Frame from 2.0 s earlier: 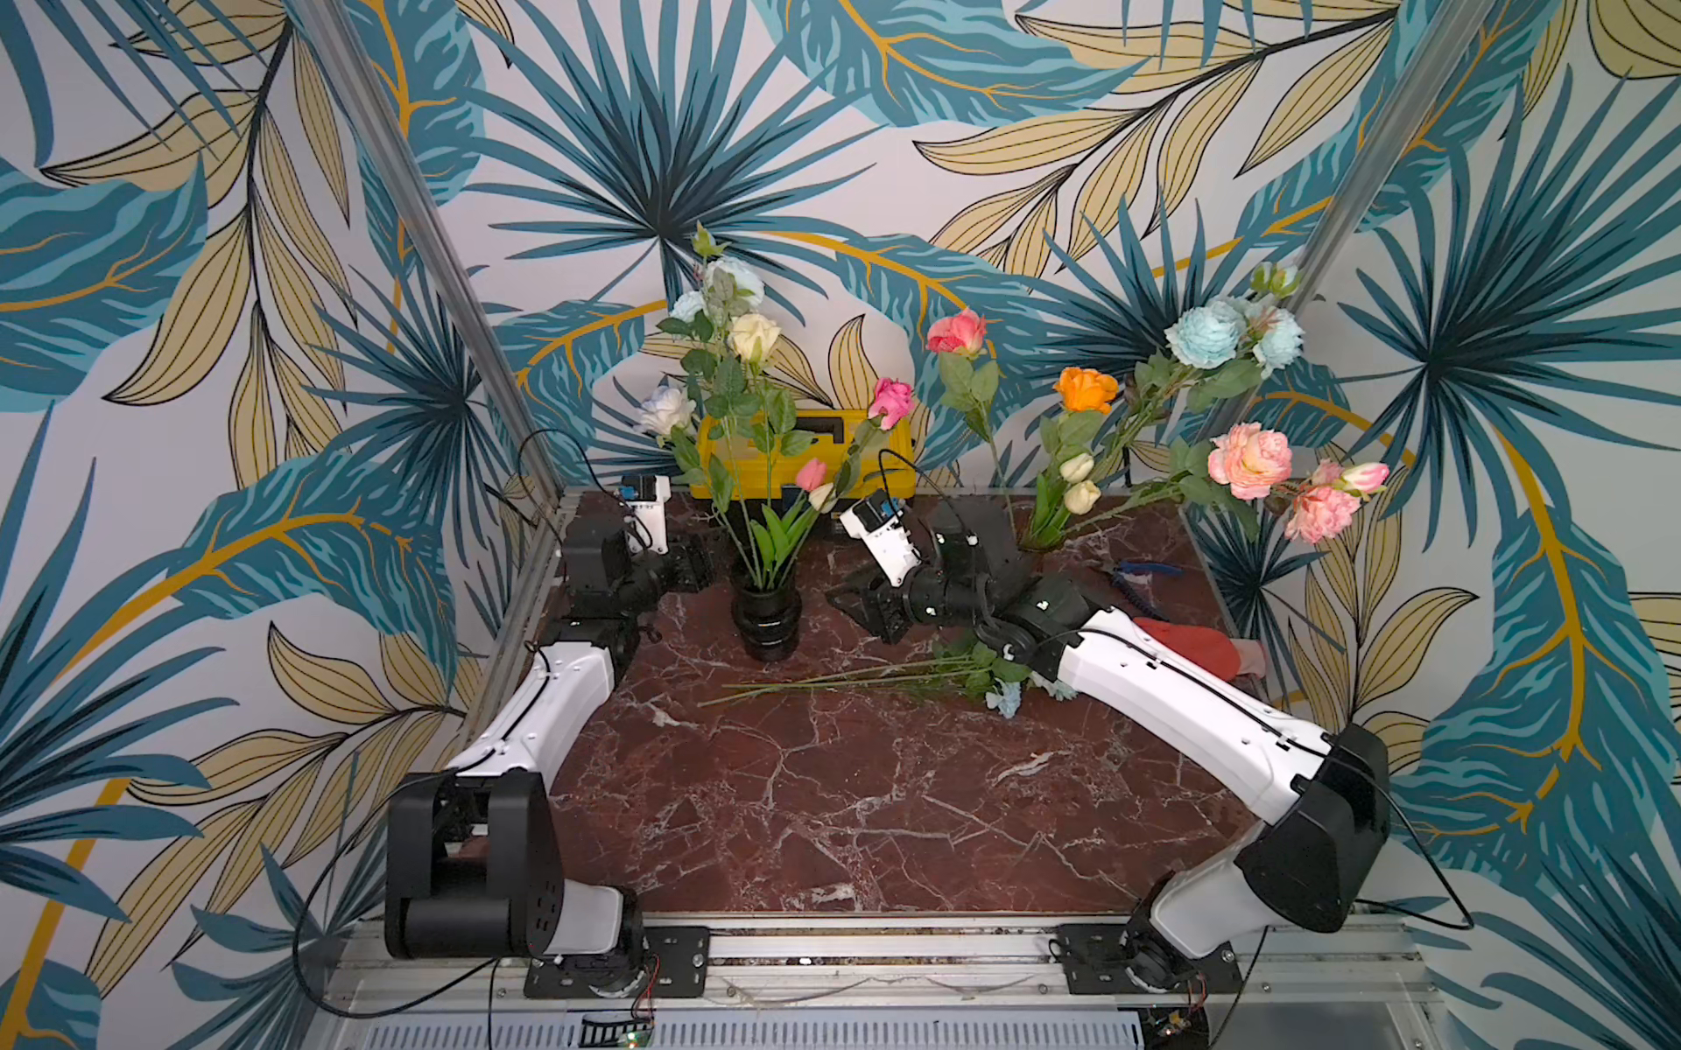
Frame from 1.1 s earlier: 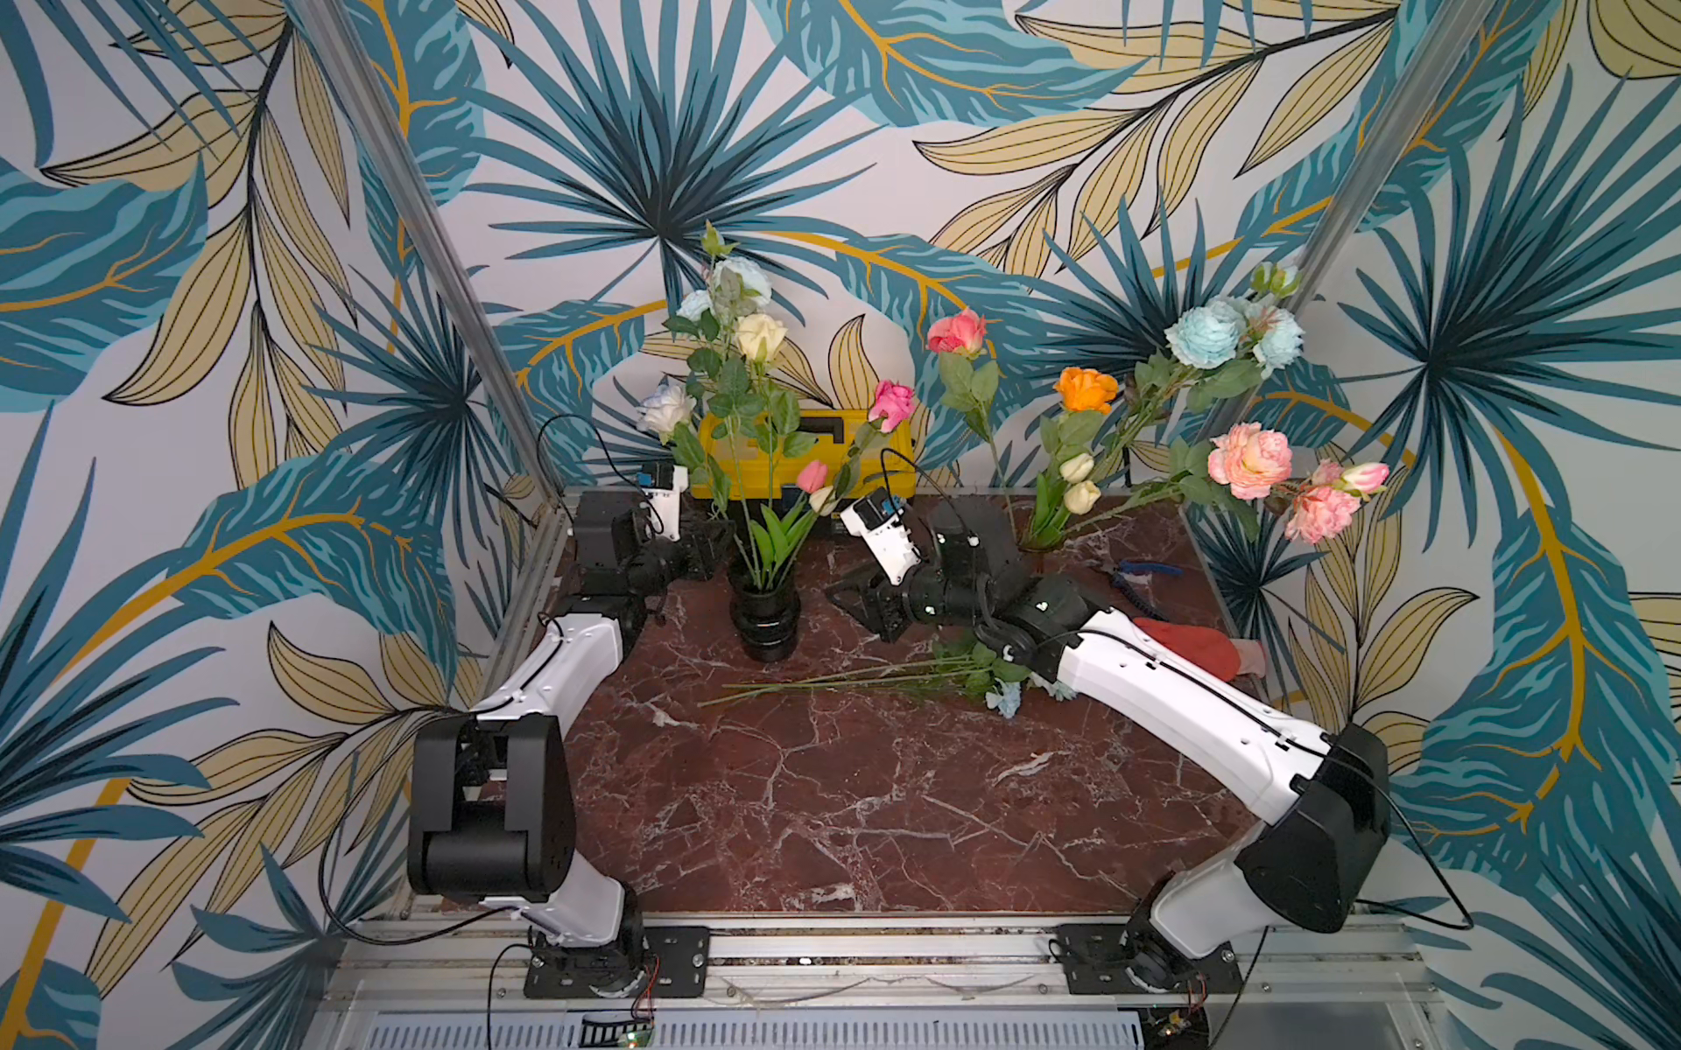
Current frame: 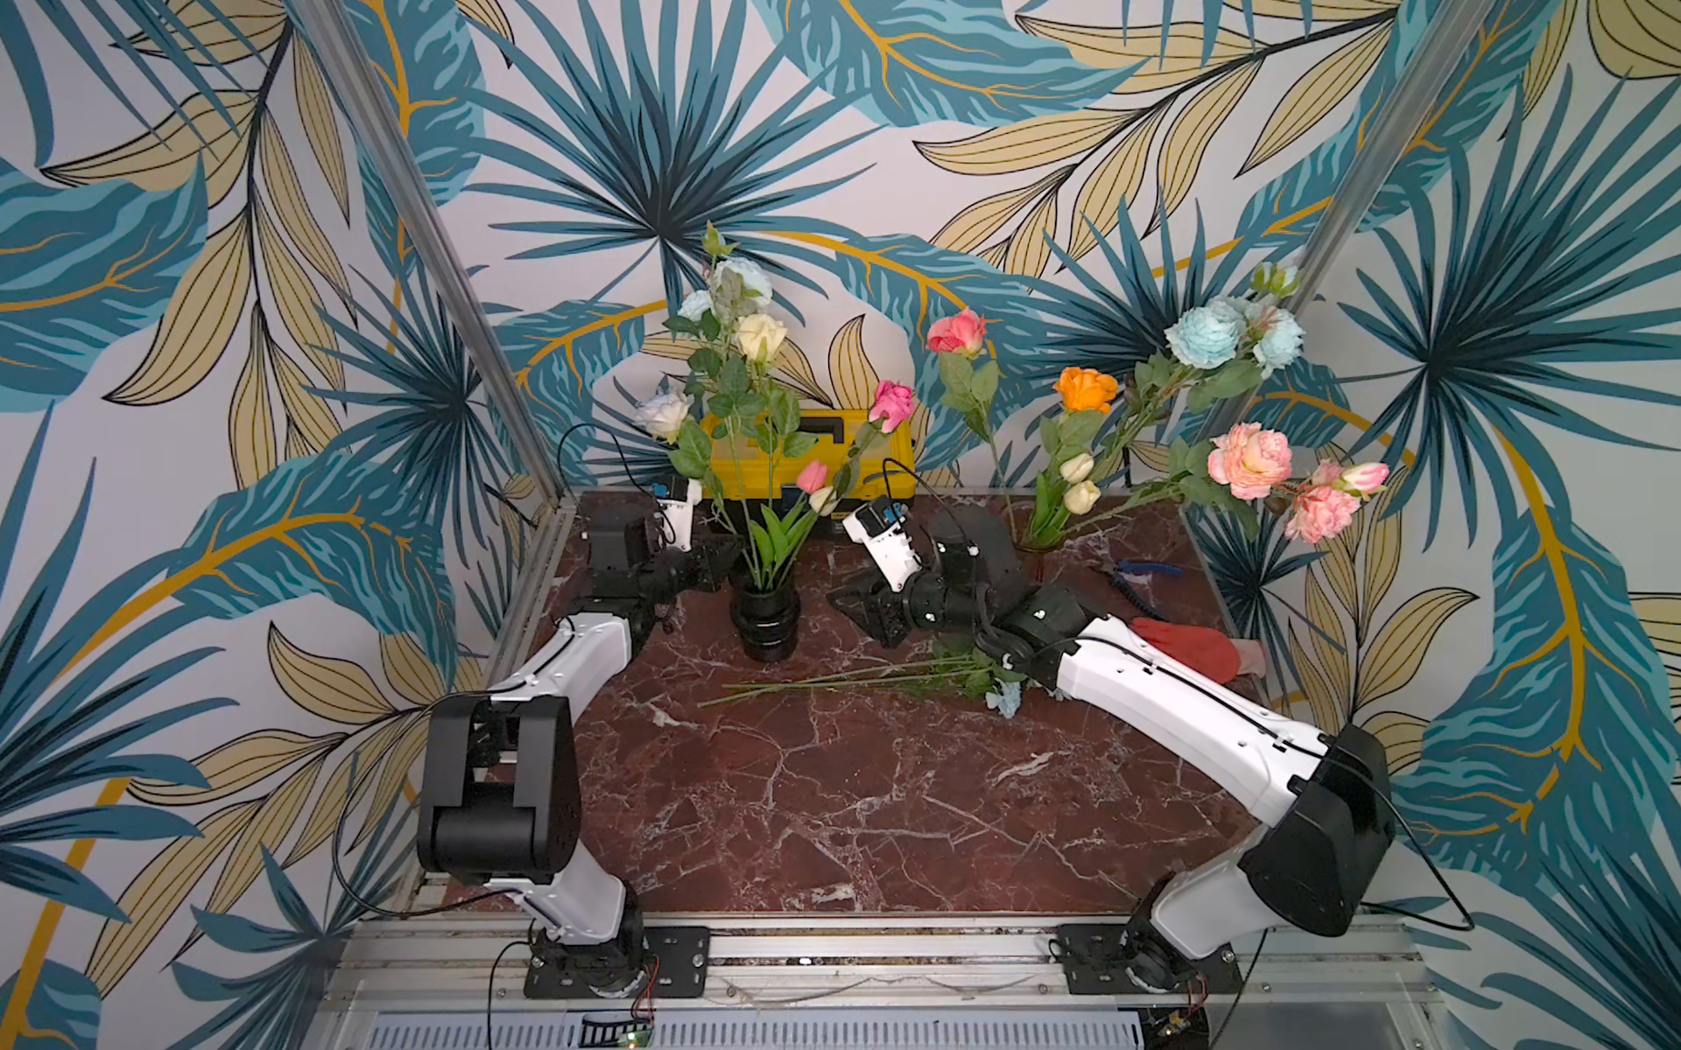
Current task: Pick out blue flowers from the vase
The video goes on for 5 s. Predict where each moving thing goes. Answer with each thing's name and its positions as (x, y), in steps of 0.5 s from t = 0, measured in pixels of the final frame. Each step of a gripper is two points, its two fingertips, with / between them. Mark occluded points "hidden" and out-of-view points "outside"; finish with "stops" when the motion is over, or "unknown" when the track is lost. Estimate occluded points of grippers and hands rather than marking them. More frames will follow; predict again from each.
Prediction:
pale blue rose: (693, 462) (699, 458) (706, 452) (689, 425) (668, 404) (696, 405) (720, 410) (742, 408) (759, 399) (764, 403) (785, 424)
left gripper: (746, 562)/(741, 535) (749, 553)/(744, 533) (749, 544)/(746, 535) (739, 526)/(736, 518) (734, 490)/(732, 482) (766, 509)/(763, 501) (787, 518)/(785, 511) (798, 525)/(795, 513) (800, 533)/(795, 512) (806, 538)/(802, 522) (810, 549)/(807, 541)
right gripper: (830, 604)/(843, 585) (830, 604)/(843, 585) (830, 604)/(843, 585) (835, 606)/(848, 588) (833, 582)/(846, 563) (810, 556)/(822, 538) (800, 556)/(811, 538) (797, 554)/(803, 543) (798, 554)/(801, 546) (798, 557)/(804, 543) (816, 571)/(830, 546)

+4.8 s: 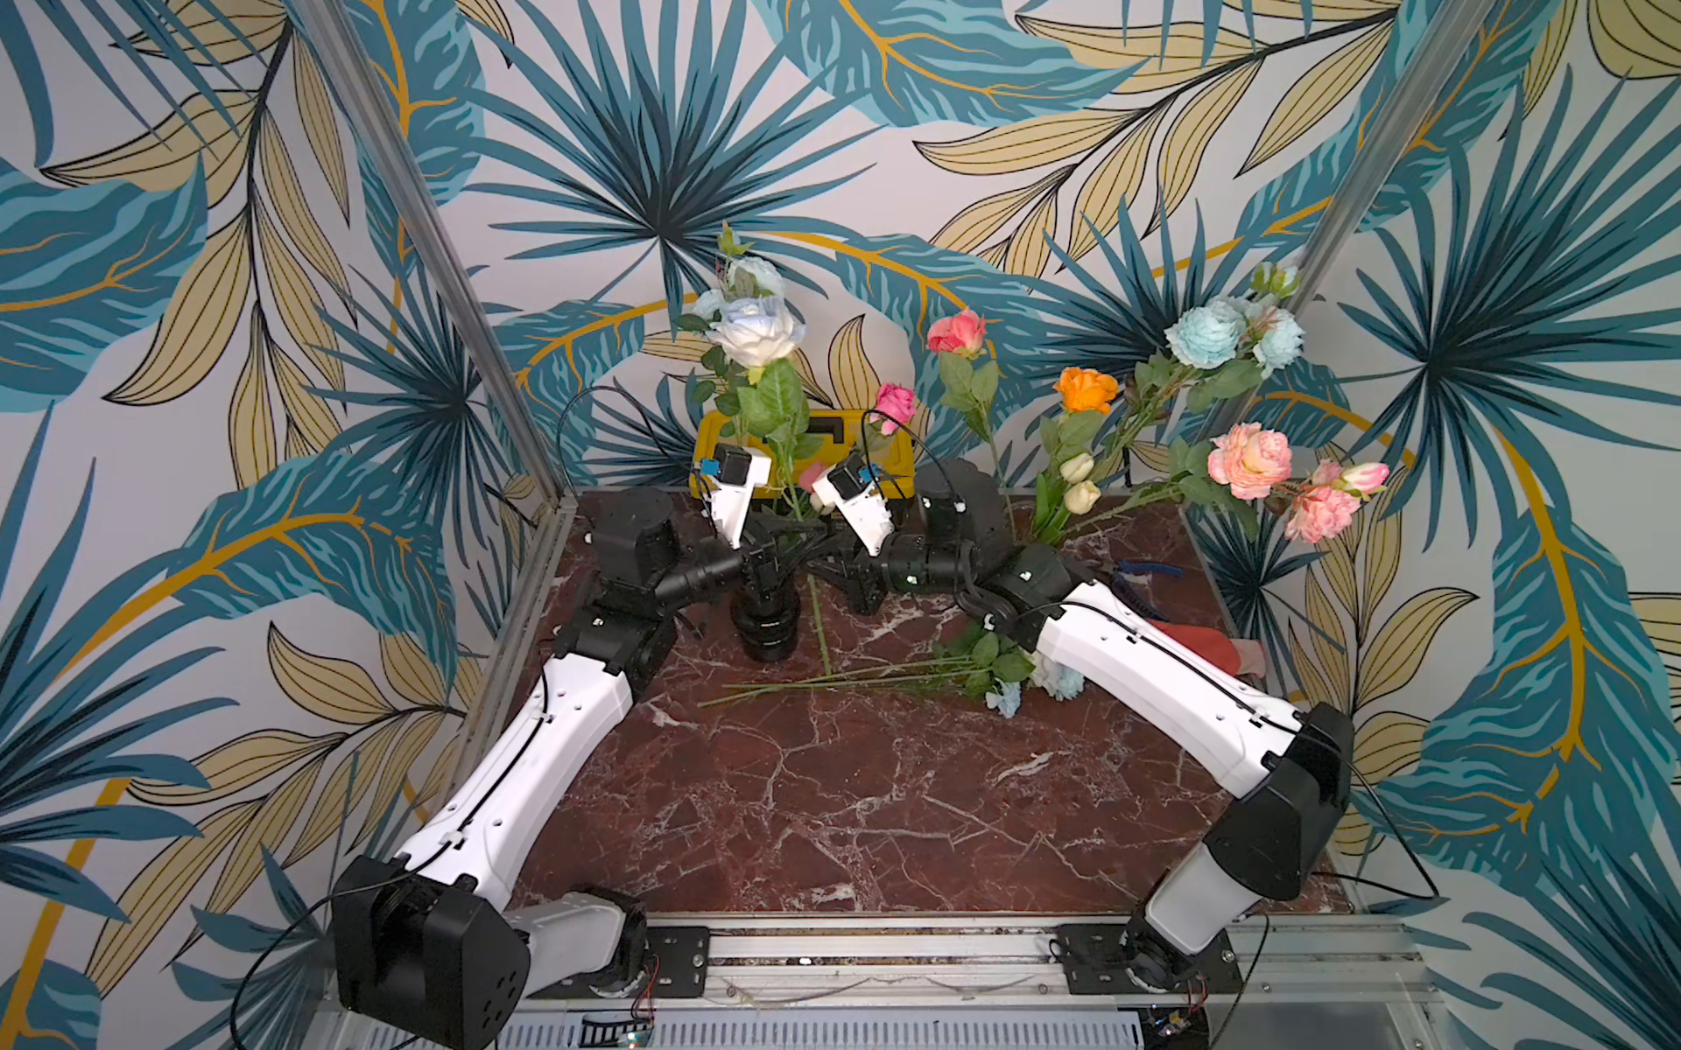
pale blue rose: (775, 409) (806, 452) (867, 533) (953, 656) (977, 667) (975, 678) (973, 686) (968, 714) stops
left gripper: (812, 538)/(809, 530) (808, 569)/(802, 563) (817, 625)/(809, 617) (875, 688)/(869, 680) (906, 688)/(904, 680) (903, 698)/(900, 690) (901, 706)/(898, 698) (904, 717)/(898, 692) (900, 713)/(890, 679) (890, 697)/(869, 665) (820, 643)/(793, 622)
right gripper: (796, 564)/(809, 538) (855, 586)/(871, 563) (938, 596)/(961, 575) (995, 577)/(1022, 559) (993, 583)/(1019, 564) (983, 586)/(1008, 568) (977, 588)/(1001, 570) (975, 588)/(999, 570) (968, 586)/(992, 568) (941, 592)/(965, 571) (880, 593)/(900, 572)

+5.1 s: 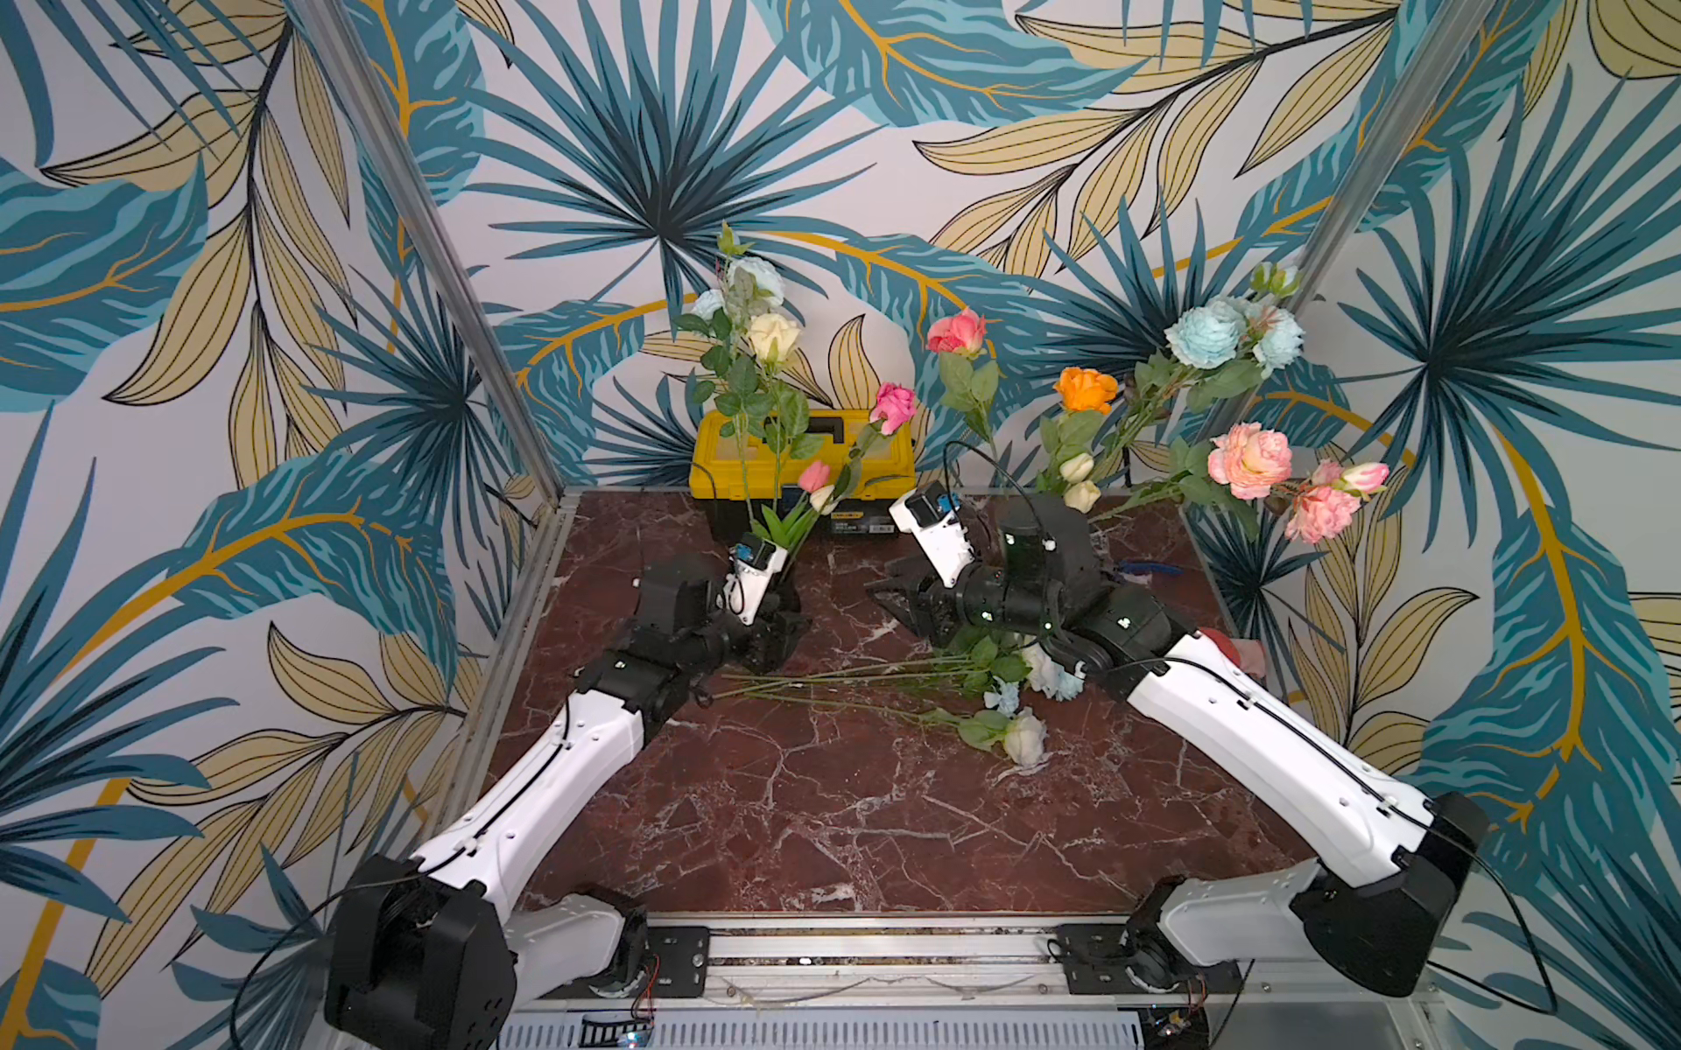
light blue flower spray with bud: (738, 360) (738, 360) (738, 360) (740, 358) (739, 359) (755, 357) (754, 357) (728, 305) (706, 252) (764, 270) (862, 373)
left gripper: (804, 630)/(775, 612) (733, 577)/(720, 549) (733, 524)/(722, 497) (742, 507)/(734, 481) (752, 503)/(746, 482) (759, 497)/(756, 488) (759, 496)/(756, 488) (746, 466)/(743, 458) (731, 438)/(728, 430) (743, 456)/(739, 448) (783, 527)/(776, 519)
right gripper: (867, 593)/(885, 572) (846, 601)/(862, 580) (844, 603)/(859, 582) (841, 604)/(857, 583) (839, 604)/(854, 583) (838, 604)/(854, 583) (840, 606)/(856, 585) (843, 606)/(858, 585) (854, 598)/(871, 577) (905, 589)/(927, 568) (980, 620)/(1005, 602)

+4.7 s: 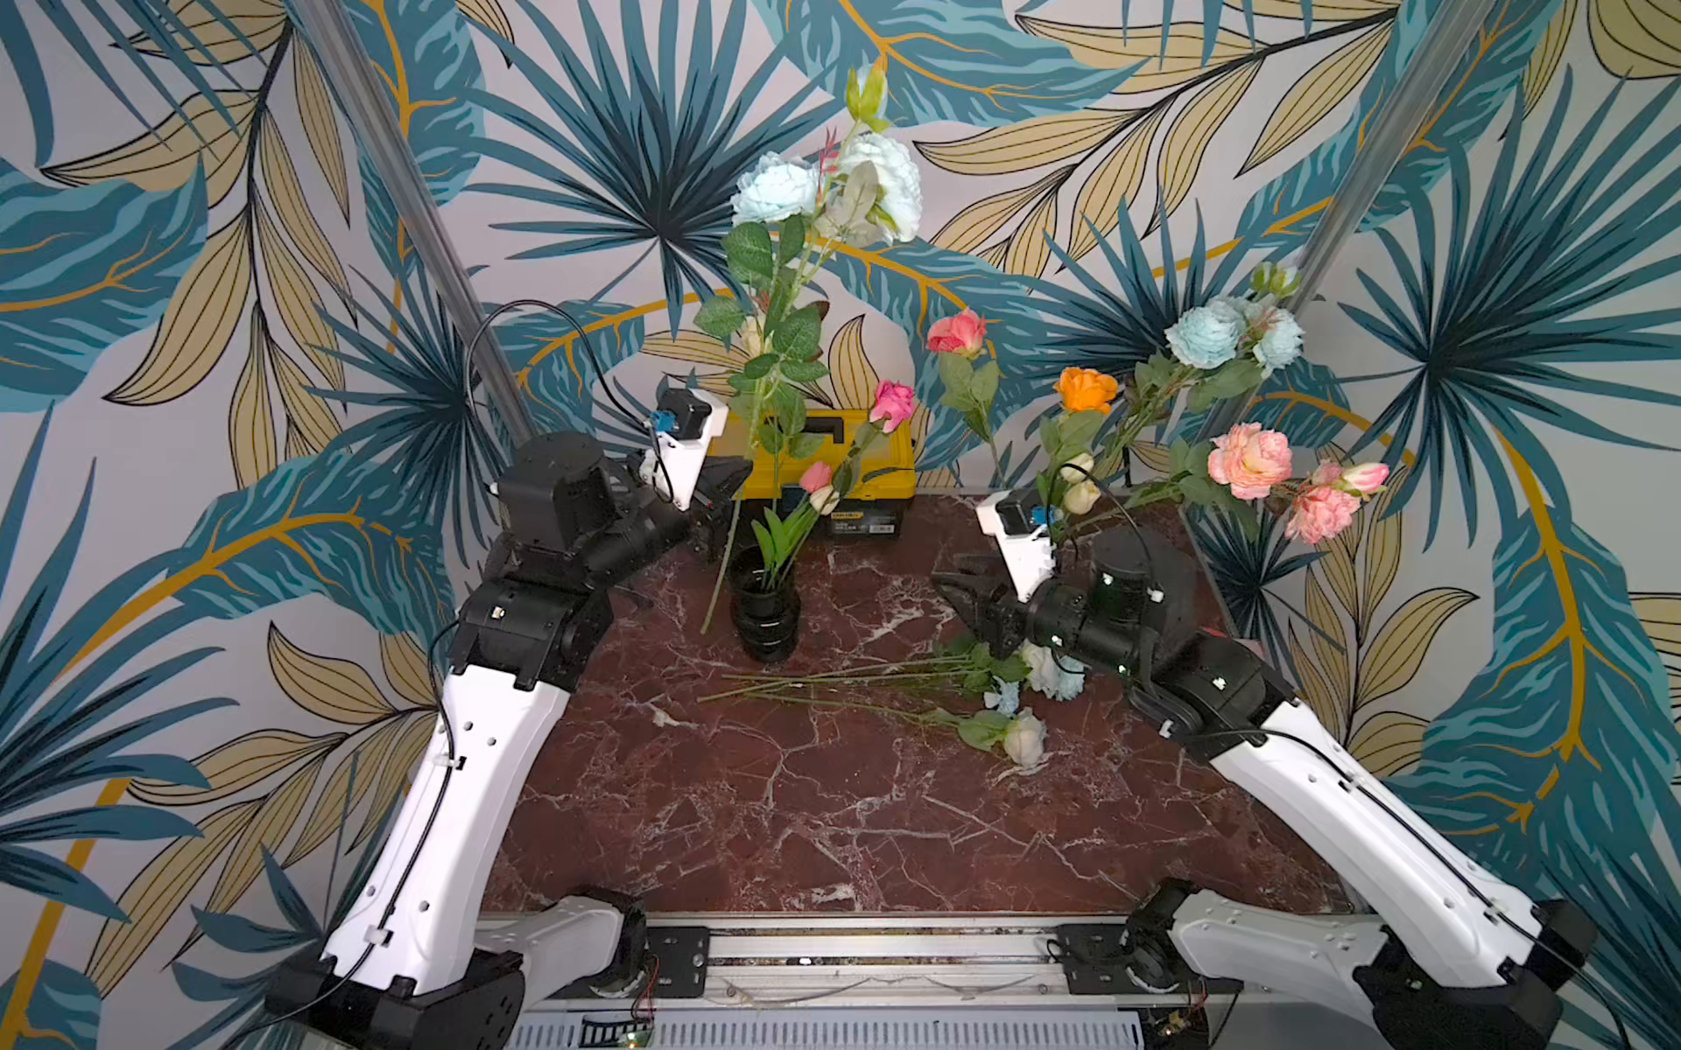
light blue flower spray with bud: (796, 283) (906, 434) (987, 577) (1014, 647) (1017, 671) (1018, 685) (1019, 697) stops
pink peony spray: (1250, 486) (1250, 486) (1250, 486) (1250, 486) (1250, 486) (1250, 486) (1249, 481) (1245, 471) (1247, 459) (1174, 501) (1065, 567)
left gripper: (751, 467)/(746, 459) (804, 567)/(797, 559) (852, 658)/(845, 650) (888, 699)/(883, 691) (905, 706)/(901, 698) (910, 706)/(907, 698) (915, 710)/(909, 688) (915, 705)/(906, 673) (919, 679)/(899, 653) (924, 660)/(898, 638) (927, 651)/(901, 630)
right gripper: (930, 585)/(953, 564) (1014, 644)/(1040, 626) (1070, 671)/(1095, 653) (1108, 657)/(1132, 636) (1148, 631)/(1170, 610) (1163, 611)/(1184, 590) (1143, 606)/(1164, 585) (1126, 598)/(1147, 577) (1120, 563)/(1140, 542) (1107, 536)/(1125, 516) (1087, 526)/(1105, 508)

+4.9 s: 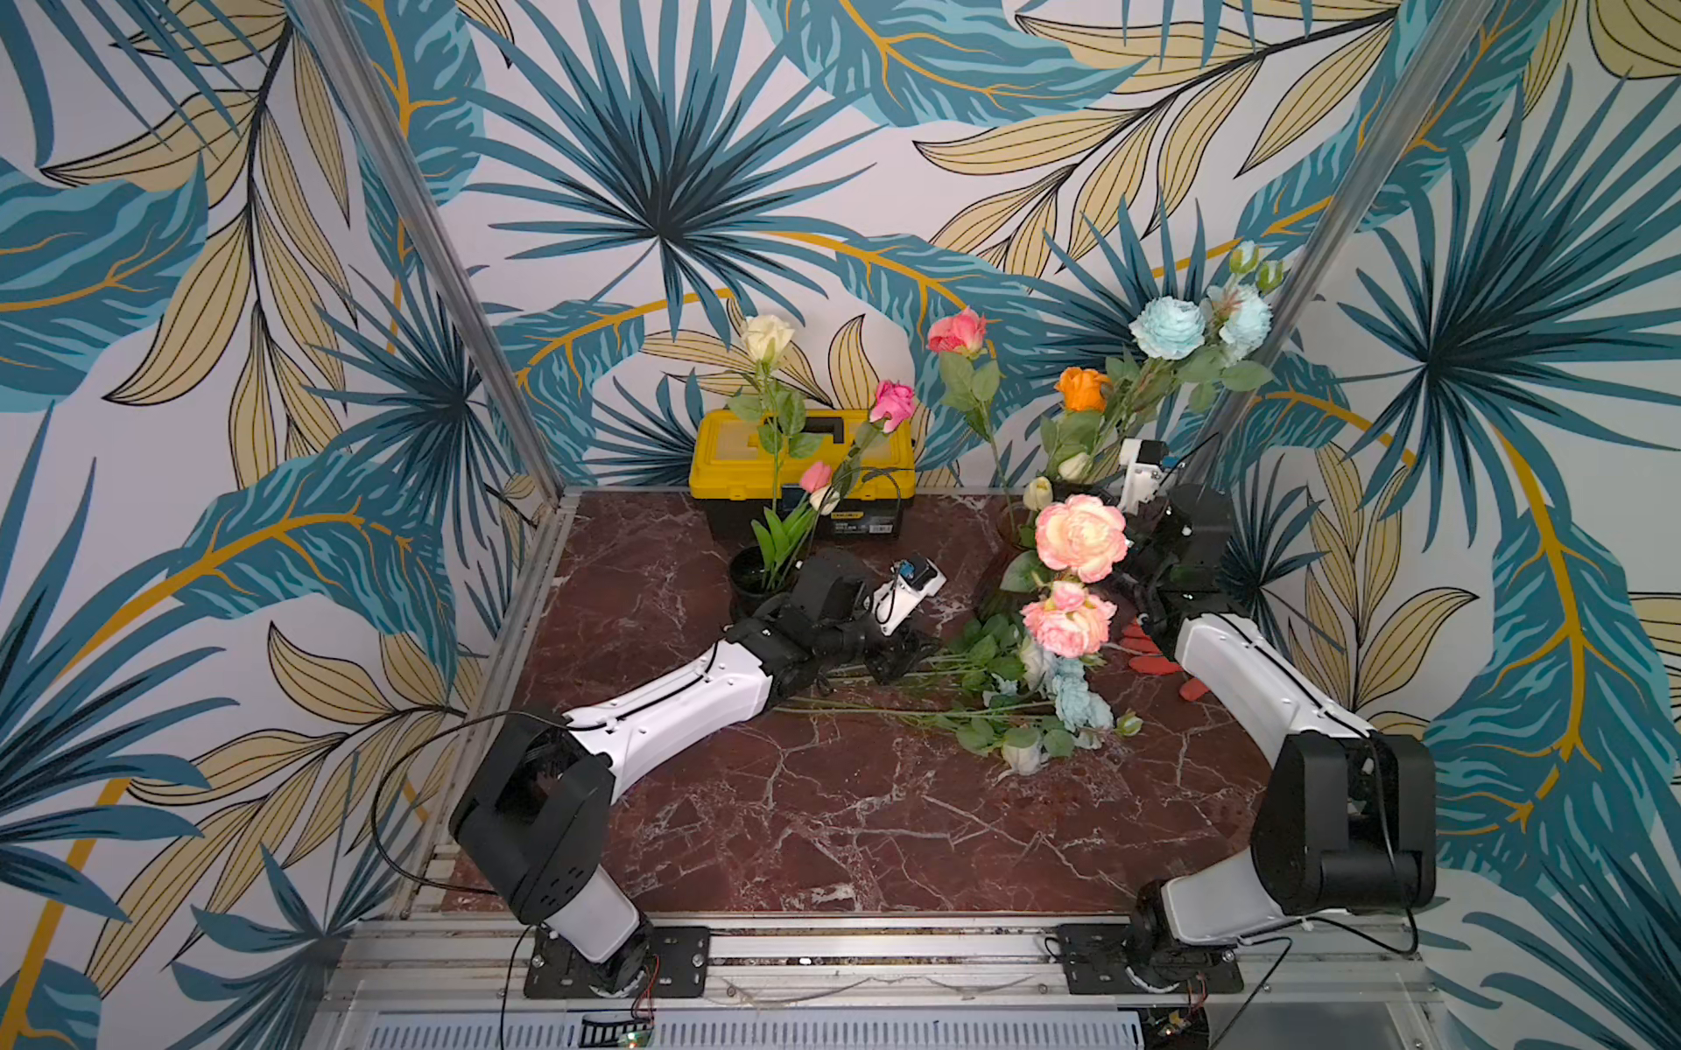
light blue peony spray: (1156, 375) (1165, 375) (1174, 375) (1178, 377) (1184, 382) (1195, 391) (1224, 371) (1248, 318) (1264, 253) (1307, 196) (1347, 206)
pink peony spray: (1064, 570) (1074, 548) (1085, 526) (1081, 529) (1082, 530) (1082, 530) (1086, 543) (1064, 544) (1025, 526) (1040, 530) (1040, 530)
right gripper: (1085, 525)/(1103, 507) (1103, 533)/(1121, 514) (1122, 541)/(1138, 521) (1117, 528)/(1132, 507) (1112, 514)/(1126, 496) (1116, 502)/(1125, 490) (1111, 472)/(1117, 465) (1104, 433)/(1109, 425) (1111, 399)/(1117, 391) (1137, 383)/(1143, 375) (1156, 410)/(1164, 402)

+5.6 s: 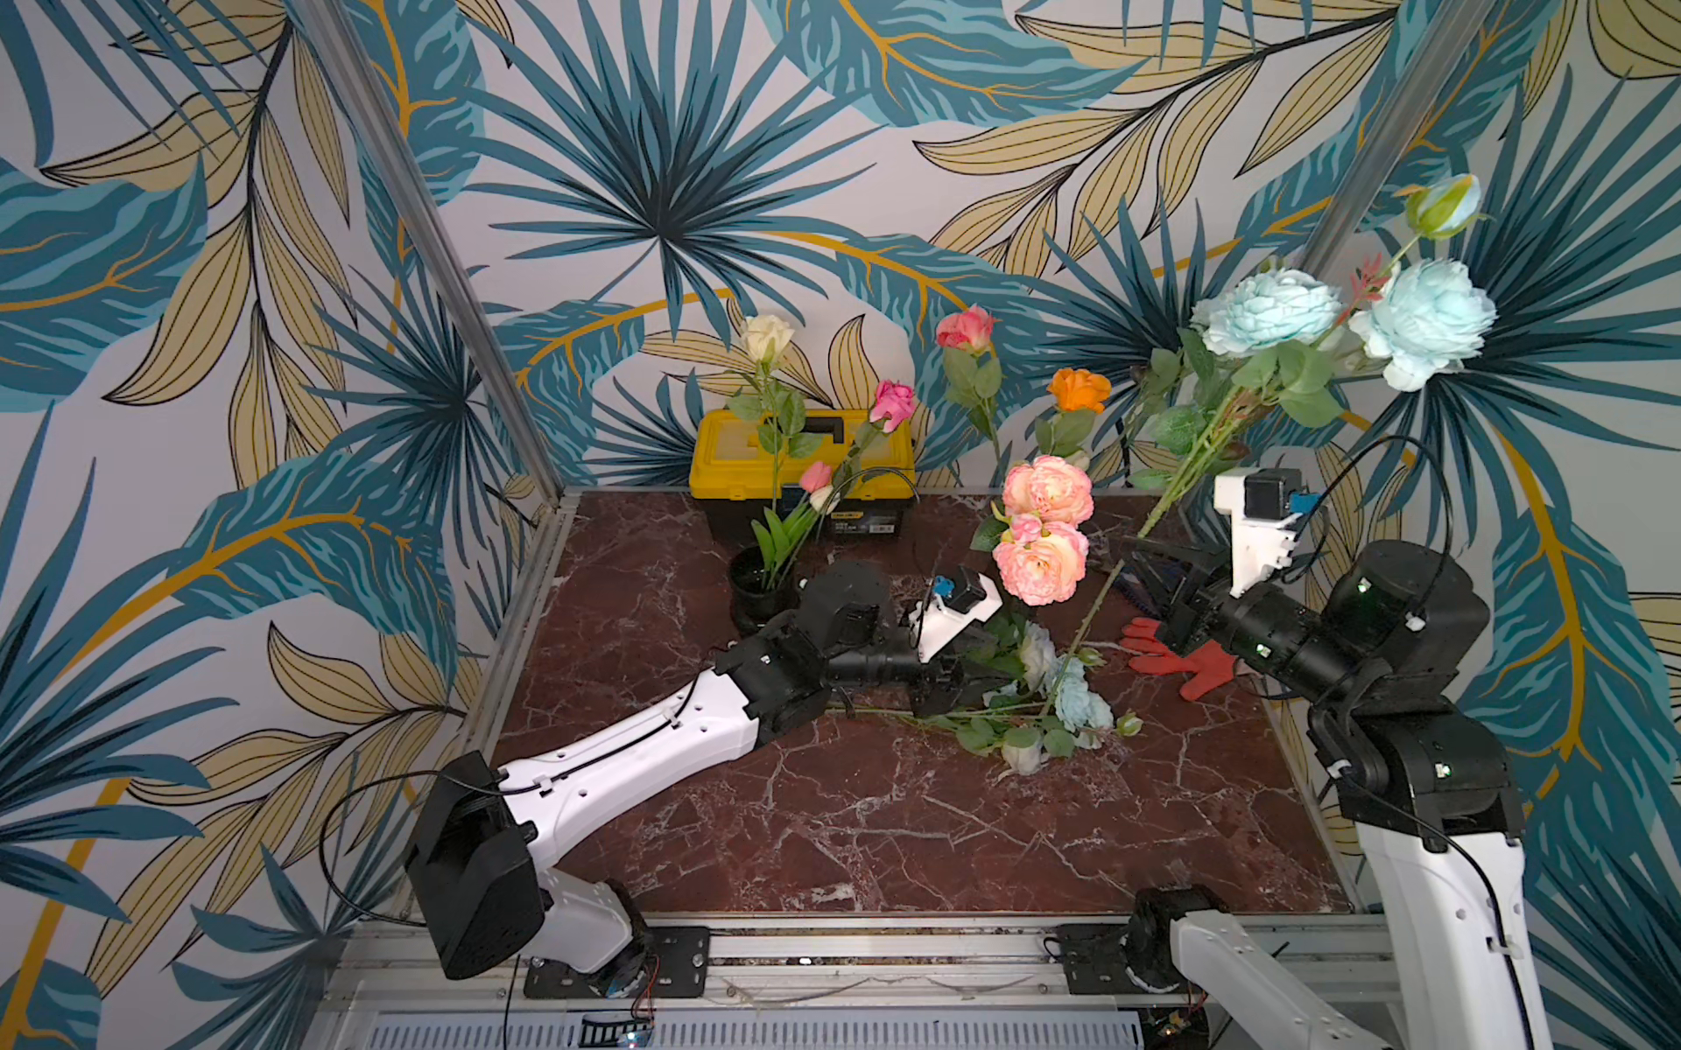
light blue peony spray: (1277, 378) (1262, 421) (1240, 438) (1223, 452) (1208, 462) (1203, 472) (1161, 546) (1080, 662) (1022, 673) stops
left gripper: (1017, 693)/(995, 667) (1051, 691)/(1033, 665) (1069, 680)/(1051, 656) (1066, 667)/(1053, 651) (1061, 654)/(1056, 646) (1051, 654)/(1045, 646) (985, 679)/(980, 672) (932, 717)/(927, 709) (882, 708)/(877, 700) (874, 713)/(867, 698) (880, 717)/(867, 685)
right gripper: (1124, 554)/(1132, 546) (1107, 572)/(1115, 564) (1101, 583)/(1108, 575) (1085, 600)/(1104, 580) (1072, 606)/(1095, 585) (1074, 604)/(1101, 583) (1105, 595)/(1135, 575) (1114, 581)/(1148, 562) (1104, 575)/(1134, 557) (1105, 556)/(1133, 538) (1137, 522)/(1161, 504)

